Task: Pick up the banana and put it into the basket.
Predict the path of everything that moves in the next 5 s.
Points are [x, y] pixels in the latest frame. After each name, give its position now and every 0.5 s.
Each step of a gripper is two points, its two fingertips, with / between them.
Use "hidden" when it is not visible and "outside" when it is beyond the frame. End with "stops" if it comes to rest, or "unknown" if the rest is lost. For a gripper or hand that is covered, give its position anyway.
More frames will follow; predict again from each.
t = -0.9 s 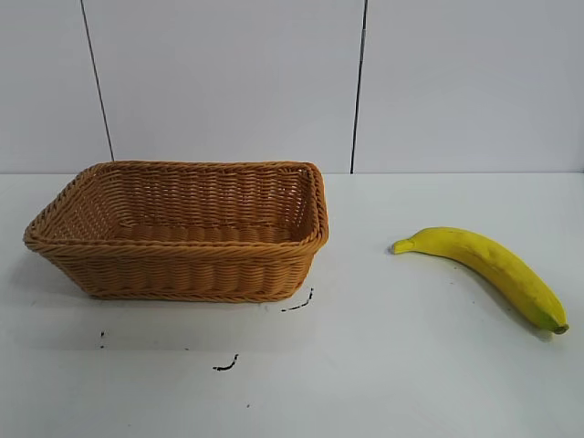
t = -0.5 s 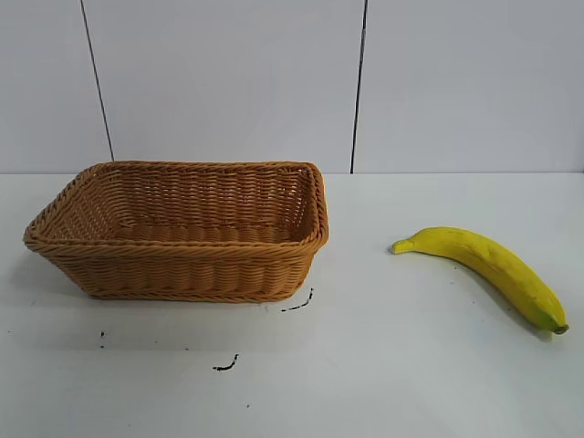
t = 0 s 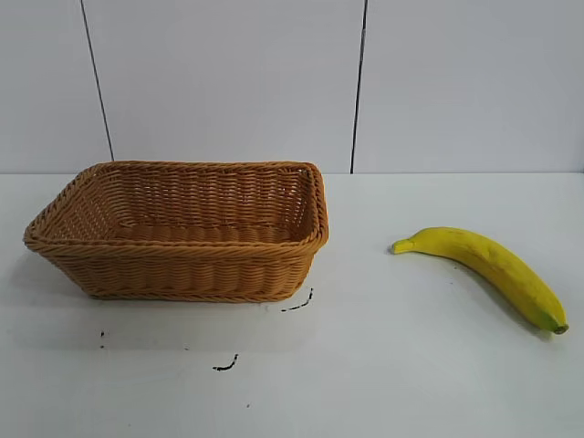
yellow banana: [492, 266] [492, 266] [492, 266] [492, 266] [492, 266] [492, 266] [490, 262] [486, 180] [411, 90] [266, 99] [183, 156]
black robot gripper: outside outside outside [480, 214]/[546, 189] [459, 261]/[524, 238] [458, 277]/[516, 256] [473, 270]/[511, 252] [475, 187]/[508, 170] [402, 97]/[433, 80] [262, 110]/[283, 92] [180, 168]/[196, 148]

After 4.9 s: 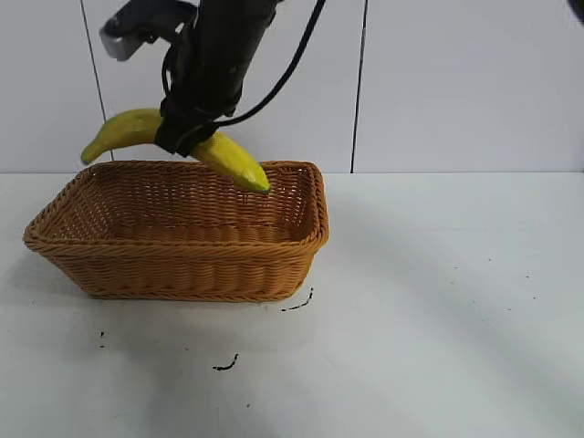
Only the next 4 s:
yellow banana: [181, 143] [189, 197] [196, 229] stops
black robot gripper: [181, 155]/[195, 135] [179, 207]/[196, 188] [179, 198]/[198, 180] [274, 109]/[340, 94] [449, 106]/[521, 99] [476, 112]/[549, 109] [543, 97]/[582, 97] outside outside

